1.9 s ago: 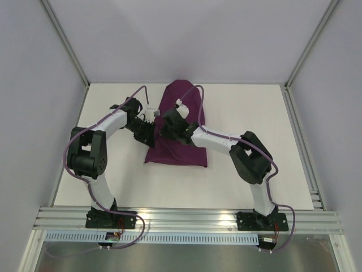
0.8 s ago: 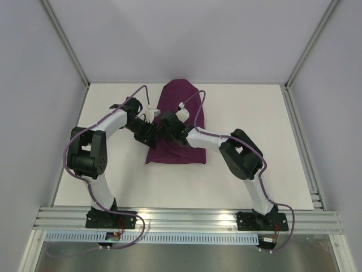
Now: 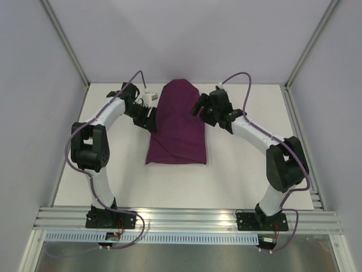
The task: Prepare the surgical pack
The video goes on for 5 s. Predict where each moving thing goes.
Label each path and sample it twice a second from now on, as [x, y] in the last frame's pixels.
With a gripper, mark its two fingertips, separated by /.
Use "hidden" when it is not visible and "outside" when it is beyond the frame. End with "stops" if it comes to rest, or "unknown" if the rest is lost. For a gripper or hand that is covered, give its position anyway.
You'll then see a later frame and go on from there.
purple cloth wrap: [178, 125] [178, 125] [179, 126] [177, 130] [176, 135] [175, 138] stops
robot's left gripper: [150, 129]/[157, 131] [154, 135]/[155, 135] [154, 135]/[155, 135] [154, 138]/[155, 138] [149, 152]/[150, 153] [152, 128]/[153, 128] [165, 138]/[166, 139] [163, 138]/[163, 138] [155, 128]/[156, 128] [148, 119]/[152, 120] [150, 113]/[157, 112]
robot's right gripper: [190, 113]/[201, 119] [192, 131]/[199, 135] [200, 128]/[209, 131] [202, 137]/[203, 137] [200, 145]/[205, 147] [196, 117]/[196, 117] [176, 135]/[176, 135] [177, 128]/[177, 128] [191, 116]/[191, 116] [193, 116]/[194, 117] [190, 101]/[196, 106]

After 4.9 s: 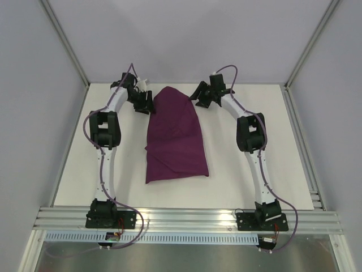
purple cloth wrap: [175, 138] [175, 138] [175, 138] [176, 145] [175, 156] [174, 160] [173, 160] [173, 160] [173, 160] [173, 164] [174, 167]
robot's left gripper: [150, 113]/[156, 113] [157, 113]/[157, 113] [156, 109]/[156, 109] [154, 121]/[154, 121] [153, 154]/[153, 154] [150, 159]/[150, 159] [150, 159]/[150, 159] [150, 159]/[150, 159] [150, 159]/[150, 159] [144, 158]/[146, 162] [140, 155]/[144, 159]
robot's right gripper: [190, 99]/[196, 104] [191, 105]/[191, 105] [195, 100]/[195, 100] [201, 110]/[201, 110] [205, 154]/[205, 154] [200, 127]/[212, 130] [174, 133]/[182, 135] [172, 136]/[172, 136] [171, 127]/[171, 128] [177, 179]/[177, 179] [178, 203]/[186, 193]

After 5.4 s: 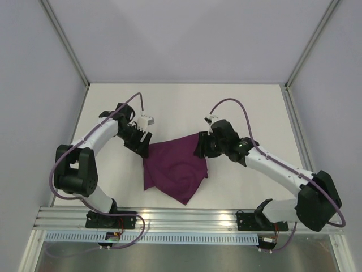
purple cloth wrap: [175, 167] [175, 167] [173, 155] [171, 146] [171, 146] [171, 147] [170, 147] [170, 146] [170, 145] stops
robot's left gripper: [140, 152]/[148, 157] [145, 157]/[145, 157] [143, 145]/[143, 145] [139, 141]/[145, 149] [151, 155]/[154, 162] [148, 157]/[151, 170] [146, 159]/[149, 173] [148, 158]/[149, 161] [150, 161]/[150, 161] [150, 161]/[150, 161] [151, 156]/[153, 162]
robot's right gripper: [194, 154]/[202, 153] [197, 159]/[201, 159] [196, 146]/[197, 146] [197, 140]/[204, 141] [197, 147]/[197, 148] [196, 150]/[202, 152] [190, 165]/[195, 165] [177, 167]/[180, 168] [165, 168]/[167, 168] [156, 162]/[157, 162] [155, 156]/[155, 156]

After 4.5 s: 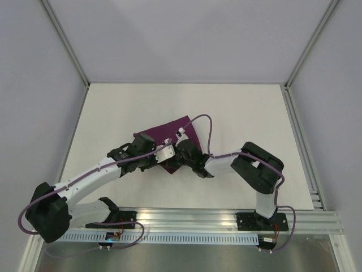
purple cloth wrap: [169, 143] [169, 143] [168, 143] [168, 141] [163, 141] [159, 142] [158, 143] [158, 143] [155, 144] [159, 144] [205, 130]
robot's left gripper: [150, 161]/[150, 161] [151, 155]/[153, 162] [152, 157]/[152, 157] [151, 155]/[151, 155] [151, 157]/[151, 157] [150, 163]/[150, 163] [149, 167]/[150, 172] [149, 163]/[151, 173] [126, 141]/[133, 148] [115, 142]/[124, 148] [114, 143]/[123, 149]
robot's right gripper: [156, 161]/[156, 161] [155, 155]/[155, 155] [154, 154]/[154, 154] [155, 147]/[155, 147] [163, 139]/[163, 139] [182, 132]/[182, 132] [190, 139]/[190, 139] [184, 139]/[193, 145] [174, 144]/[178, 146] [172, 140]/[173, 140] [229, 133]/[230, 133]

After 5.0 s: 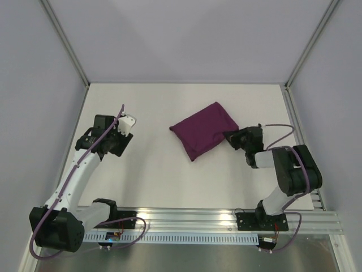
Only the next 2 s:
purple cloth wrap: [204, 130] [231, 131] [258, 132] [270, 133] [270, 133]
robot's left gripper: [115, 143]/[123, 149] [114, 144]/[123, 149] [114, 144]/[123, 149] [115, 144]/[125, 151] [112, 158]/[125, 167]
robot's right gripper: [224, 133]/[225, 133] [278, 140]/[278, 141] [287, 142]/[287, 144] [292, 138]/[299, 156] [274, 147]/[286, 161]

